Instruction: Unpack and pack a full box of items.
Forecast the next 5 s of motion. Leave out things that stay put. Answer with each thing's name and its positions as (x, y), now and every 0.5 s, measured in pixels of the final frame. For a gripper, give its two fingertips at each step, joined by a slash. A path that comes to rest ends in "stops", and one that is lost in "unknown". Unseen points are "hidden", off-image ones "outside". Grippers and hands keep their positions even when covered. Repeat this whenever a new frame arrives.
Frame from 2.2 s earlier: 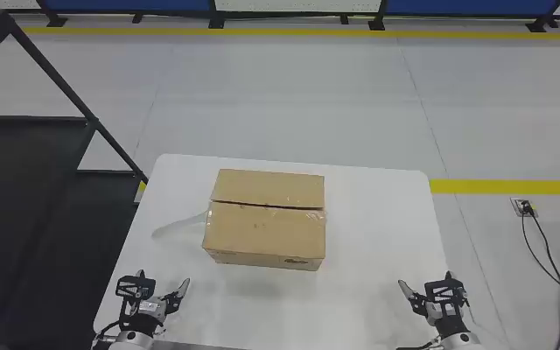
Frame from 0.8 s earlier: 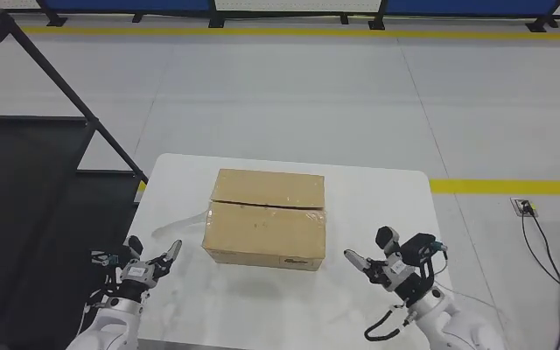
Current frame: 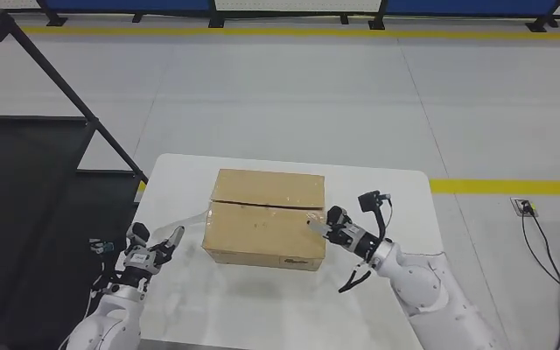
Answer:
robot's left gripper: (138, 225)/(185, 228) (141, 224)/(188, 227) (156, 222)/(201, 233) (179, 247)/(220, 273) stops
robot's right gripper: (308, 223)/(331, 212) (323, 234)/(322, 217) (315, 313)/(311, 269) (304, 306)/(308, 271) (313, 240)/(309, 238) (311, 203)/(306, 229) (313, 160)/(307, 185) (302, 135)/(313, 158) (294, 133)/(306, 159) (291, 130)/(309, 160) (283, 141)/(301, 169)

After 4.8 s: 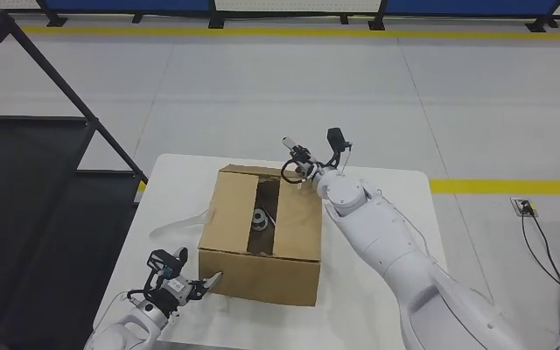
robot's left gripper: (182, 248)/(223, 275) (182, 248)/(223, 275) (157, 240)/(196, 255) (151, 235)/(196, 238) (164, 235)/(206, 243) (160, 238)/(202, 246) (162, 237)/(204, 252) (181, 241)/(225, 269) (171, 226)/(216, 239) (128, 234)/(173, 235) (130, 244)/(174, 242)
robot's right gripper: (284, 138)/(303, 167) (282, 141)/(297, 170) (290, 130)/(300, 159) (289, 128)/(294, 157) (263, 160)/(272, 180) (241, 191)/(263, 206) (235, 189)/(256, 210) (229, 165)/(240, 193) (217, 163)/(225, 190) (250, 153)/(251, 177) (269, 150)/(264, 173)

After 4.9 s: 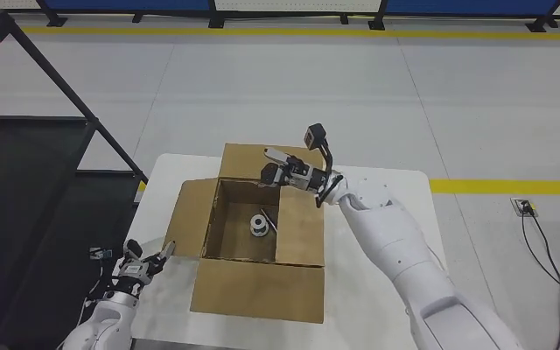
robot's left gripper: (131, 243)/(175, 242) (115, 229)/(165, 230) (129, 199)/(189, 220) (230, 210)/(273, 236) (265, 229)/(296, 249) (283, 229)/(313, 254) (315, 231)/(348, 271) (341, 243)/(374, 287) (348, 236)/(384, 280) (281, 194)/(322, 233) (137, 195)/(173, 210)
robot's right gripper: (268, 149)/(263, 173) (272, 150)/(268, 173) (289, 154)/(282, 170) (354, 173)/(337, 181) (391, 187)/(368, 195) (396, 184)/(371, 194) (433, 183)/(397, 192) (471, 206)/(427, 212) (474, 199)/(430, 206) (428, 162)/(405, 176) (311, 167)/(335, 174)

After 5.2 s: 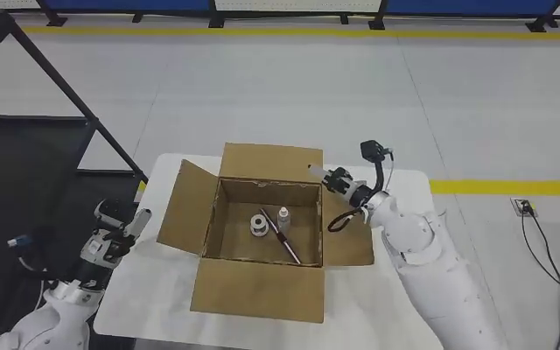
small white bottle: (283, 220) (283, 220) (283, 217) (283, 214) (295, 207) (352, 185) (396, 215) (398, 225) stops
robot's left gripper: (115, 202)/(149, 214) (119, 203)/(152, 208) (126, 206)/(154, 209) (127, 209)/(154, 213) (130, 210)/(159, 213) (145, 211)/(174, 218) (155, 210)/(186, 219) (155, 210)/(186, 219) (155, 210)/(186, 219) (130, 213)/(161, 216) (125, 213)/(155, 215)
robot's right gripper: (308, 166)/(334, 175) (278, 196)/(313, 183) (261, 233)/(298, 201) (267, 229)/(295, 207) (272, 205)/(280, 200) (348, 176)/(360, 174) (394, 207)/(404, 208) (390, 218)/(413, 221) (369, 180)/(426, 182) (253, 229)/(288, 190) (239, 239)/(271, 206)

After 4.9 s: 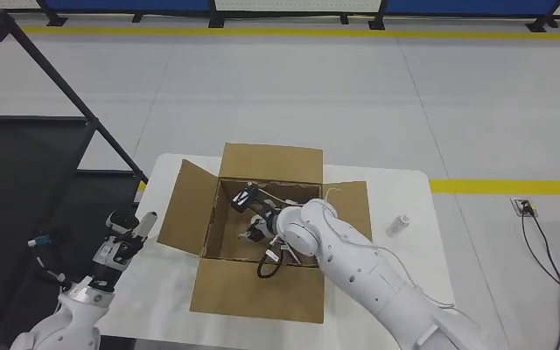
round metal pulley: (259, 226) (259, 226) (256, 216) (247, 192) (331, 189) (394, 227) (396, 246) (400, 250) stops
robot's left gripper: (125, 213)/(155, 215) (125, 213)/(155, 215) (125, 213)/(155, 215) (125, 213)/(155, 215) (125, 213)/(155, 215) (125, 213)/(155, 215) (125, 213)/(155, 215) (125, 213)/(155, 215) (125, 213)/(155, 215) (125, 213)/(155, 215) (108, 219)/(135, 218)
robot's right gripper: (238, 240)/(270, 205) (242, 236)/(274, 208) (249, 218)/(258, 211) (240, 193)/(249, 185) (314, 188)/(327, 182) (389, 222)/(404, 221) (390, 246)/(403, 246) (392, 249)/(408, 250) (391, 241)/(417, 242) (356, 211)/(404, 204) (255, 236)/(293, 200)

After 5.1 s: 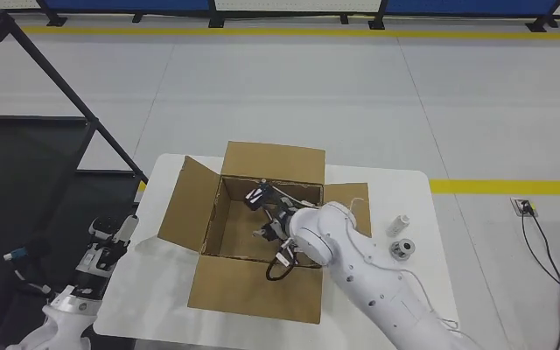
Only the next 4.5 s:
metal rod: (281, 235) (281, 235) (281, 235) (281, 235) (268, 224) (260, 204) (309, 203) (373, 229) (382, 253) (380, 259)
robot's right gripper: (253, 237)/(287, 203) (270, 236)/(284, 225) (275, 240)/(287, 232) (280, 241)/(283, 239) (262, 223)/(264, 222) (249, 203)/(250, 202) (304, 200)/(307, 198) (385, 229)/(388, 229) (377, 254)/(379, 254) (377, 258)/(379, 258)

